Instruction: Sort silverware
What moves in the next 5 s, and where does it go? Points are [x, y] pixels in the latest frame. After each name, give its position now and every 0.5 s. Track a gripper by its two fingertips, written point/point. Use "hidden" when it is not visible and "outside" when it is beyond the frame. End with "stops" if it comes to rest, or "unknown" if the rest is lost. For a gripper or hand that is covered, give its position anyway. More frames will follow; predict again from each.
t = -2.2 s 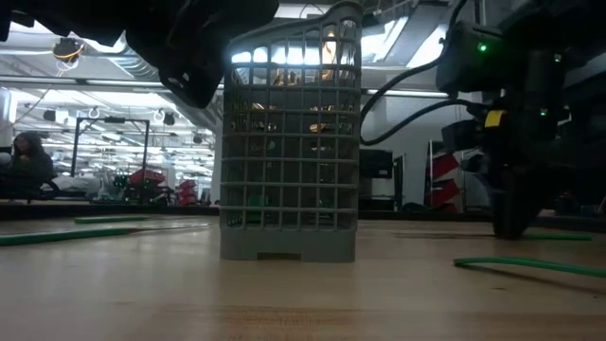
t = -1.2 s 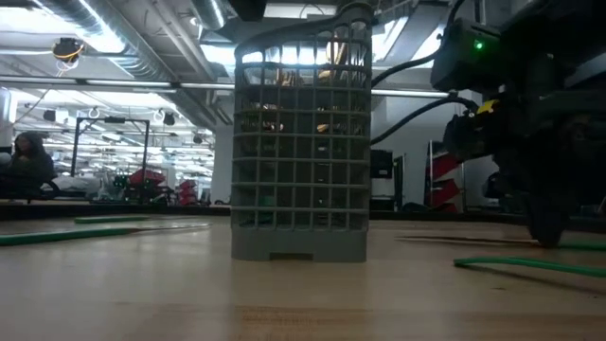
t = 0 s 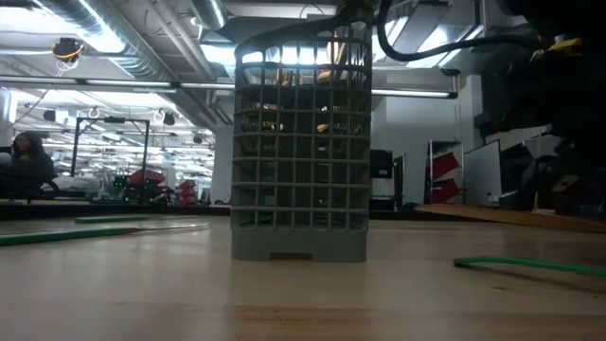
grey cutlery basket: [301, 141] [301, 141] [301, 141] [306, 142] [312, 144] [318, 145] stops
green-handled gold knife: [561, 221] [565, 217] [569, 210] [570, 183] [570, 151] [570, 118] [568, 96] [571, 97] [575, 97] [569, 70] [562, 27]
robot's left gripper: outside outside outside outside [501, 26]/[546, 15] [514, 66]/[555, 62] [513, 76]/[552, 74] [517, 82]/[535, 82] [525, 81]/[525, 81] [536, 45]/[536, 45] outside

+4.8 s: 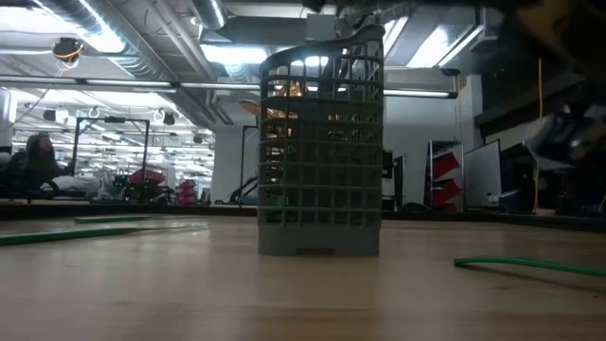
grey cutlery basket: [320, 147] [320, 147] [320, 147] [320, 147] [320, 147] [320, 147] [320, 147] [338, 151] [347, 152] stops
green-handled gold knife: [562, 27] hidden hidden hidden hidden [234, 47] [249, 65] [281, 109] [300, 127] stops
robot's left gripper: outside outside outside outside outside outside [224, 20]/[224, 20] [257, 86]/[257, 86] [278, 87]/[279, 85] [264, 79]/[268, 73] [244, 16]/[245, 3]
robot's right gripper: outside outside outside [571, 31]/[560, 40] [554, 38]/[544, 45] [554, 38]/[544, 45] [555, 41]/[545, 47] [555, 41]/[545, 48] [556, 43]/[546, 50] [558, 48]/[548, 55] [558, 48]/[548, 55]

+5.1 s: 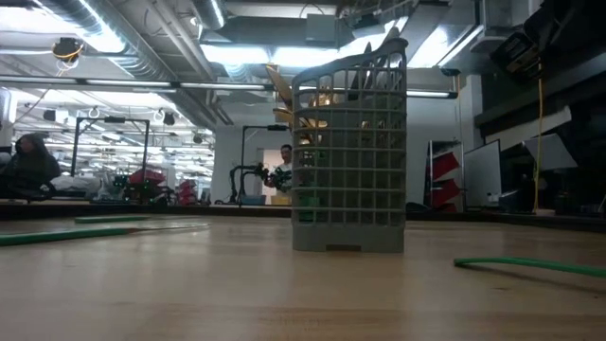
green-handled gold spoon: [542, 265] [542, 265] [542, 265] [542, 265] [542, 265] [542, 265] [542, 265] [541, 265] [538, 261] [532, 254] [486, 131]
robot's left gripper: outside outside [204, 16]/outside [203, 26]/[194, 5] [203, 27]/[194, 7] [201, 101]/[190, 91] [203, 114]/[191, 107] [203, 114]/[191, 107] [203, 114]/[191, 107] [203, 114]/[193, 105] [229, 61]/[216, 45]
robot's right gripper: [558, 48]/[548, 55] [556, 17]/[548, 28] [580, 40]/[562, 80] outside outside outside outside outside outside outside outside

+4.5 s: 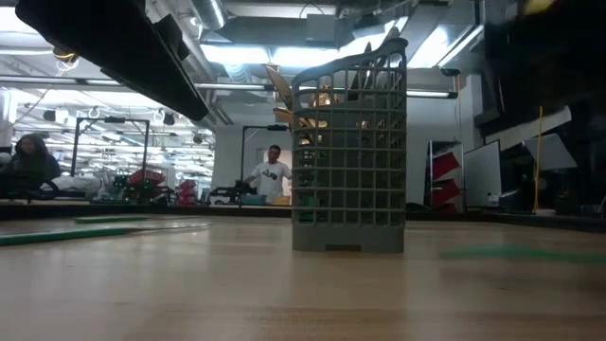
green-handled gold spoon: [532, 254] [486, 131] [464, 6] hidden hidden hidden hidden hidden hidden hidden hidden
robot's left gripper: [203, 114]/[193, 105] [229, 61]/[216, 45] outside outside outside outside outside outside outside outside outside
robot's right gripper: outside outside [438, 12]/[436, 15] outside outside outside outside outside outside outside outside

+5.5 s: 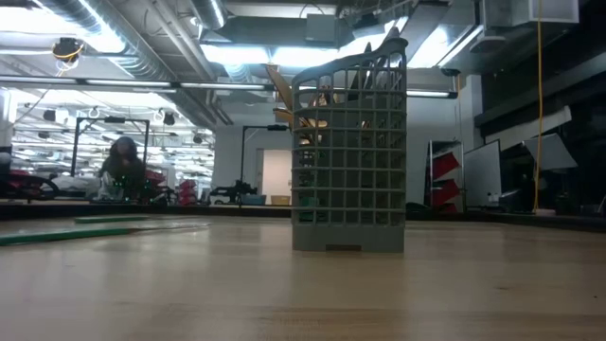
green-handled gold spoon: hidden hidden [309, 46] [312, 75] [316, 129] [314, 134] stops
robot's left gripper: outside outside [259, 11]/[259, 11] [273, 47]/[273, 47] [288, 89]/[287, 92] [290, 81]/[288, 92] [206, 89]/[207, 93] [128, 158]/[132, 157] [134, 189]/[140, 187] [137, 203]/[142, 200] [124, 229]/[128, 228]
robot's right gripper: outside outside outside outside outside [430, 56]/[424, 61] [465, 87]/[459, 92] [474, 134]/[467, 142] stops

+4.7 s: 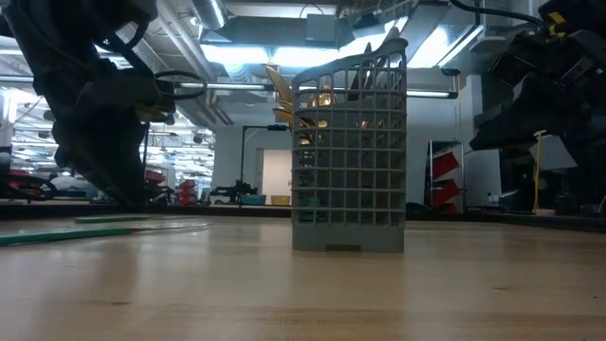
green-handled gold knife: [100, 232] [100, 232] [102, 233] [100, 235] [97, 242] [103, 247] [108, 234] [116, 213] [131, 177] [158, 100] [186, 29]
robot's left gripper: [136, 207]/[141, 205] [122, 234]/[126, 235] [98, 240]/[97, 241] [74, 245]/[71, 245] [38, 245]/[33, 243] [46, 253]/[40, 250] [55, 243]/[49, 239] [65, 220]/[58, 215] [91, 180]/[84, 172] [130, 110]/[124, 99] outside
robot's right gripper: [475, 138]/[468, 146] [475, 138]/[468, 146] [466, 121]/[460, 130] [462, 106]/[456, 117] [456, 93]/[446, 108] [439, 96]/[427, 112] [444, 67]/[428, 84] [445, 68]/[429, 86] [449, 66]/[433, 84] [457, 40]/[439, 59] outside

